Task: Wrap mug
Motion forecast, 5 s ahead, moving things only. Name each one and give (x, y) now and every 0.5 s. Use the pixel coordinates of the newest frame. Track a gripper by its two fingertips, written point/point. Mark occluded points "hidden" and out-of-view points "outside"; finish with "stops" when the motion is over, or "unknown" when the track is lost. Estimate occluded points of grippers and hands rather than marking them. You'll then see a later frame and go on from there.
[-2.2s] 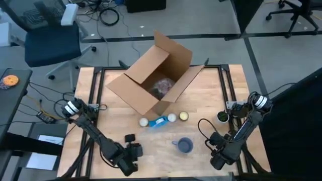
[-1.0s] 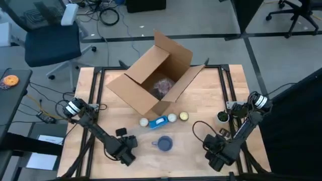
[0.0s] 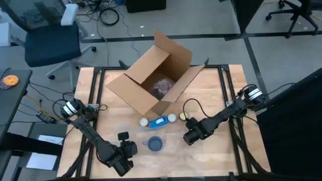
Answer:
clear bubble wrap sheet: (148, 145) (149, 146) (150, 147) (151, 148) (152, 149) (152, 149) (153, 149) (155, 149) (157, 149) (159, 149) (155, 146)
left gripper: (131, 144)/(133, 148) (134, 144)/(136, 149) (137, 144)/(138, 149) (143, 143)/(144, 148) (150, 141)/(150, 146) (155, 141)/(155, 146) (158, 142)/(157, 148) (159, 141)/(158, 146) (156, 135)/(156, 140) (153, 129)/(153, 133) (153, 125)/(154, 150)
right gripper: (190, 128)/(188, 133) (177, 133)/(176, 138) (165, 138)/(163, 142) (160, 141)/(159, 145) (158, 144)/(158, 146) (159, 146)/(159, 148) (162, 147)/(163, 150) (166, 151)/(167, 156) (170, 158)/(171, 168) (174, 166)/(176, 179) (174, 148)/(171, 159)

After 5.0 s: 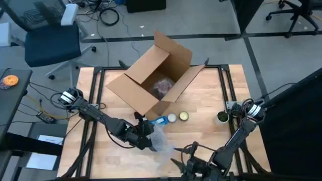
clear bubble wrap sheet: (155, 146) (153, 146) (149, 145) (148, 145) (148, 145) (146, 146) (144, 145) (141, 145) stops
left gripper: (153, 125)/(154, 150) (153, 125)/(152, 150) (150, 132)/(145, 147) (151, 131)/(149, 142) (153, 130)/(152, 136) (151, 141)/(151, 145) (148, 149)/(147, 154) (147, 153)/(146, 159) (147, 156)/(147, 160) (150, 155)/(150, 159) (155, 151)/(155, 156)
right gripper: (174, 148)/(171, 159) (167, 155)/(170, 166) (162, 149)/(167, 156) (163, 155)/(166, 159) (164, 161)/(164, 163) (167, 160)/(167, 162) (164, 154)/(164, 155) (157, 145)/(157, 147) (152, 142)/(152, 144) (149, 142)/(149, 144) (148, 143)/(148, 144)

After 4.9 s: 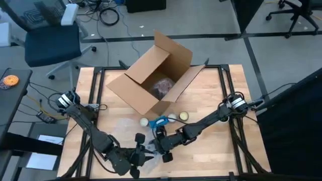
blue mug: (154, 148) (156, 147) (157, 147) (158, 146) (160, 146) (161, 145) (162, 144) (163, 143) (163, 143) (163, 143) hidden
clear bubble wrap sheet: (141, 145) (142, 145) (143, 145) (144, 145) (145, 145) (146, 145) (148, 146) (148, 146) (149, 147) stops
left gripper: (154, 153)/(154, 157) (157, 146)/(157, 151) (158, 144)/(158, 149) (158, 145)/(157, 150) (156, 145)/(156, 150) (154, 145)/(154, 150) (161, 146)/(161, 151) (163, 146)/(163, 151) (164, 147)/(164, 152) (165, 149)/(165, 153) (166, 150)/(166, 154)
right gripper: (148, 143)/(148, 144) (151, 141)/(152, 143) (155, 140)/(156, 147) (156, 140)/(158, 149) (157, 140)/(159, 148) (157, 139)/(159, 148) (161, 138)/(163, 146) (162, 138)/(163, 146) (162, 138)/(163, 146) (161, 140)/(162, 147) (161, 143)/(163, 148)

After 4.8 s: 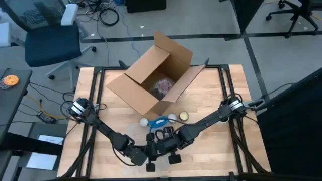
clear bubble wrap sheet: (149, 148) (149, 149) (149, 150) (150, 150) (152, 150) (155, 151) (157, 151) (158, 151) (158, 151) (158, 150) (156, 149)
left gripper: (166, 149)/(166, 153) (167, 150)/(167, 154) (167, 150)/(167, 154) (167, 150)/(167, 154) (167, 151)/(167, 155) (156, 149)/(156, 153) (159, 145)/(160, 149) (167, 142)/(168, 146) (166, 141)/(167, 145) (147, 141)/(147, 146) (130, 141)/(131, 145)
right gripper: (160, 144)/(162, 149) (163, 141)/(165, 146) (165, 137)/(167, 143) (167, 137)/(168, 143) (169, 138)/(170, 144) (169, 136)/(170, 143) stops

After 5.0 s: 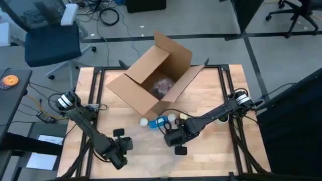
clear bubble wrap sheet: (156, 149) (156, 149) (156, 149) (156, 149) (158, 150) (160, 150) (163, 149) (166, 148) (166, 147) (160, 149) (159, 148)
left gripper: (130, 141)/(131, 145) (127, 134)/(128, 138) (132, 128)/(133, 134) (136, 130)/(137, 132) (149, 141)/(149, 142) (156, 142)/(156, 143) (160, 135)/(160, 136) (166, 126)/(166, 127) (169, 116)/(169, 117) (167, 116)/(167, 117) (151, 123)/(152, 126)
right gripper: (172, 136)/(173, 142) (172, 142)/(173, 147) (172, 144)/(173, 148) (173, 149)/(173, 152) (170, 154)/(170, 156) (171, 154)/(171, 157) (176, 154)/(176, 157) (178, 155)/(178, 159) (176, 163)/(177, 171) (176, 159)/(175, 171) (176, 158)/(174, 171)

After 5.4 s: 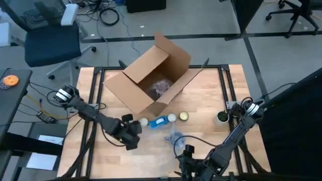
clear bubble wrap sheet: (158, 148) (158, 147) (158, 146) (159, 147) (161, 148) (167, 146) (171, 142) (170, 138) (168, 135) (167, 135) (164, 137)
open cardboard box: (154, 77) (154, 77) (154, 77) (154, 77) (154, 77) (154, 77) (155, 76) (155, 75) (158, 75) (163, 76) (166, 79)
left gripper: (139, 128)/(140, 134) (139, 133)/(139, 137) (138, 137)/(138, 139) (146, 144)/(146, 145) (156, 146)/(156, 147) (166, 130)/(166, 131) (169, 114)/(169, 115) (167, 108)/(167, 109) (169, 109)/(169, 110) (173, 114)/(173, 115) (173, 122)/(173, 123)
right gripper: (176, 158)/(174, 171) (176, 158)/(174, 172) (176, 158)/(174, 172) (176, 158)/(174, 172) (174, 155)/(173, 169) (171, 154)/(169, 169) (170, 156)/(168, 171) (168, 154)/(166, 170) (163, 157)/(162, 167) (162, 159)/(161, 162) (174, 142)/(171, 152)

